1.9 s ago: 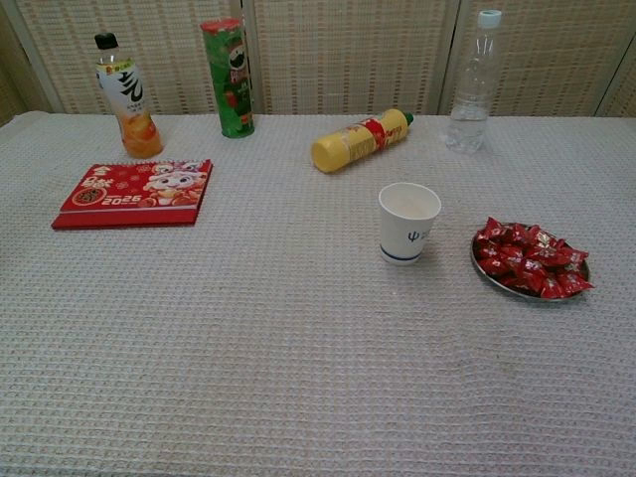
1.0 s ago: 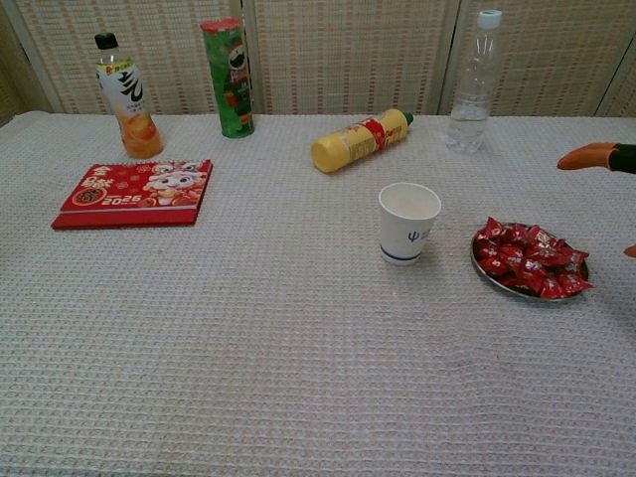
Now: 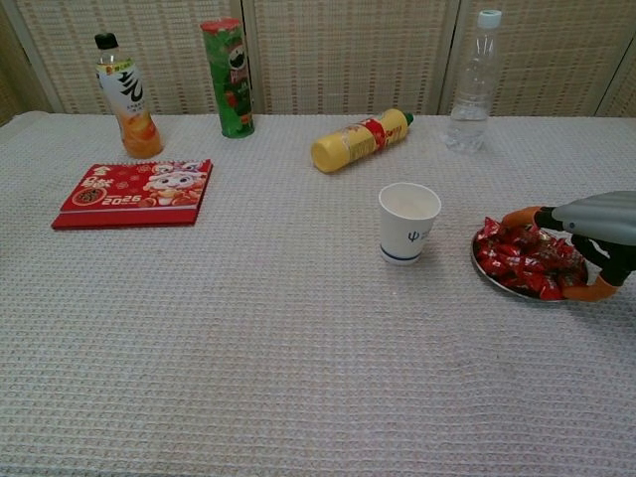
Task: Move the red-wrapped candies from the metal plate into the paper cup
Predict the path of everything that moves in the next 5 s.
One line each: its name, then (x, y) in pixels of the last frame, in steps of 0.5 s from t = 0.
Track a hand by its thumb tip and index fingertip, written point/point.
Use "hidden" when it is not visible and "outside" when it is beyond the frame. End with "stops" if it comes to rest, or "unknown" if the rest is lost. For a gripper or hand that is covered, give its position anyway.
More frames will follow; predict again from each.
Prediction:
round metal plate: (530, 261) (530, 262) (531, 262) (531, 262) (531, 265) (531, 265) (535, 266) (541, 270) stops
red-wrapped candy: (542, 256) (542, 257) (544, 258) (548, 265) (544, 261) (543, 261) (546, 265) (542, 270) (533, 270) (526, 236) (510, 183)
red-wrapped candy: (569, 260) (570, 262) (573, 263) (577, 267) (575, 262) (577, 260) (585, 265) hidden hidden (594, 257) (579, 208)
red-wrapped candy: (548, 243) (552, 245) (566, 247) (600, 262) (612, 268) (613, 268) hidden hidden hidden (615, 268) (613, 267)
red-wrapped candy: (492, 231) (494, 233) (506, 238) (544, 243) (553, 242) (556, 243) hidden hidden hidden (579, 237) (578, 237)
robot hand with orange fingertips: (563, 292)/(503, 224) (561, 293)/(503, 226) (561, 290)/(508, 231) (561, 289)/(525, 248) (549, 272)/(528, 251) (551, 266)/(538, 256) (559, 269)/(547, 260) (555, 275)/(546, 264) (548, 274)/(542, 262) (542, 241)/(536, 233) (525, 190)/(521, 182)

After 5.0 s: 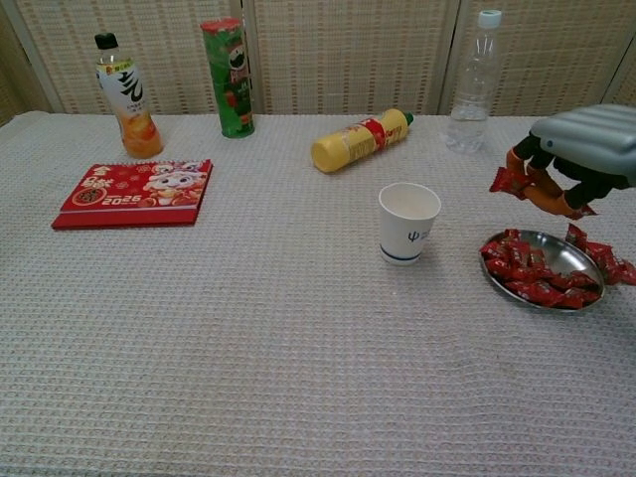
red-wrapped candy: (510, 183) (446, 174) (421, 182) (417, 187) hidden hidden hidden hidden hidden hidden hidden
red-wrapped candy: (579, 208) (511, 196) (484, 201) (480, 201) (482, 196) (466, 184) (436, 182) hidden hidden hidden hidden
robot hand with orange fingertips: (525, 190)/(521, 182) (461, 179)/(456, 173) (435, 187)/(430, 180) (431, 190)/(424, 183) (430, 184)/(418, 187) (416, 170)/(400, 167) (392, 167)/(362, 137) (406, 191)/(366, 138) (491, 220)/(434, 155) (554, 258)/(482, 188) (573, 294)/(494, 231)

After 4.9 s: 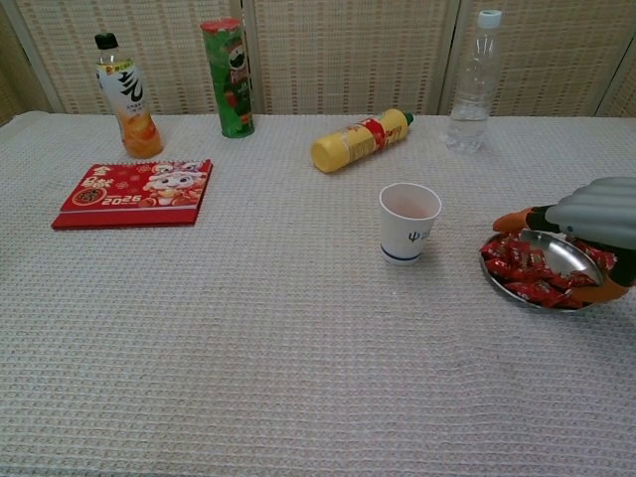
red-wrapped candy: (520, 255) (520, 257) (525, 260) (533, 266) (537, 271) (540, 273) (534, 270) (529, 245) (483, 190) (425, 178) (414, 184)
red-wrapped candy: (531, 274) (533, 274) (540, 274) (551, 276) (554, 278) (550, 279) (546, 275) (544, 254) (503, 202) (445, 192) (434, 197)
robot hand with orange fingertips: (573, 293)/(494, 229) (570, 299)/(493, 240) (569, 302)/(497, 250) (570, 298)/(510, 258) (562, 290)/(524, 265) (555, 286)/(535, 273) (547, 280)/(528, 267) (541, 255)/(523, 243) (495, 199)/(478, 186) (435, 186)/(421, 176) (424, 191)/(410, 180)

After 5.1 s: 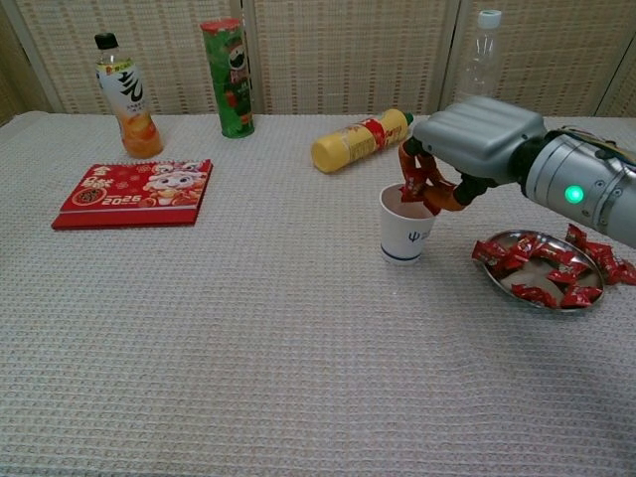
red-wrapped candy: (414, 185) (423, 186) (404, 211) stops
red-wrapped candy: (434, 198) (443, 199) (439, 200) (421, 214) stops
robot hand with orange fingertips: (424, 192)/(410, 181) (433, 192)/(419, 182) (427, 192)/(406, 178) (416, 190)/(377, 147) (507, 205)/(453, 136) (604, 234)/(539, 163) (634, 265)/(599, 218) (632, 284)/(606, 250) (614, 286)/(599, 265) (613, 281)/(596, 259) (621, 282)/(598, 256)

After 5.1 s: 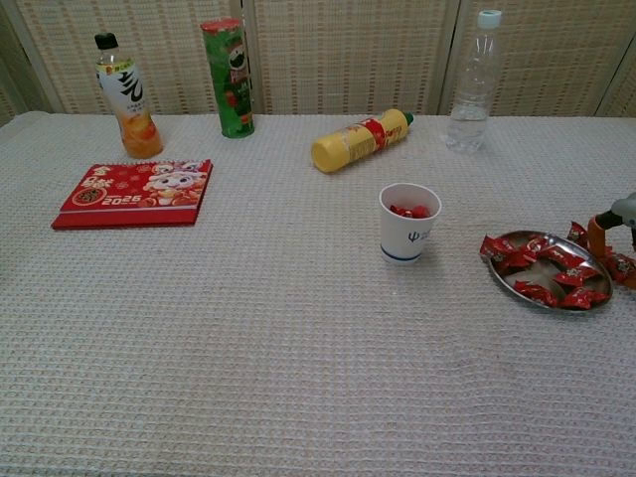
red-wrapped candy: (620, 266) (627, 267) (621, 238) (482, 175) (401, 195) (405, 213) stops
robot hand with orange fingertips: (623, 282)/(599, 256) (625, 281)/(616, 264) (616, 250)/(608, 236) (476, 187)/(474, 172) (403, 199)/(392, 179) (463, 194)/(434, 158) (586, 218)/(562, 194) (606, 235)/(581, 212) (587, 244)/(569, 226) (581, 246)/(569, 233) (587, 246)/(576, 232)

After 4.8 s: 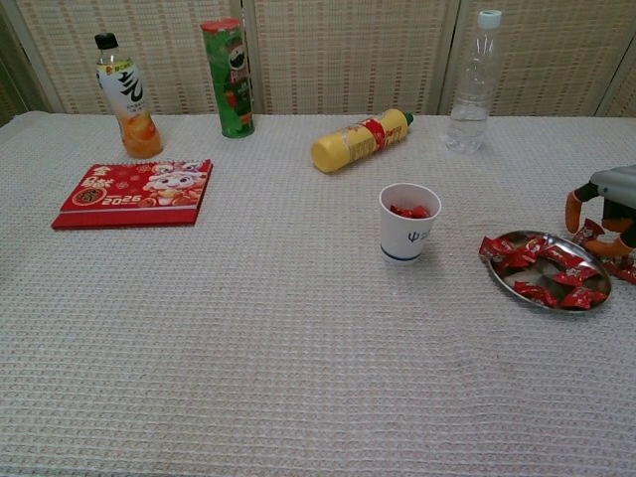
red-wrapped candy: (588, 234) (592, 236) (596, 239) (603, 239) (608, 239) (612, 242) (591, 224) (492, 183) (410, 183) (400, 198) (402, 207)
robot hand with orange fingertips: (584, 244)/(573, 232) (591, 248)/(579, 234) (593, 249)/(581, 235) (603, 248)/(590, 234) (616, 247)/(602, 231) (620, 248)/(610, 234) (598, 229)/(592, 217) (499, 189)/(494, 175) (416, 189)/(412, 174) (415, 197)/(399, 169) (476, 186)/(452, 153)

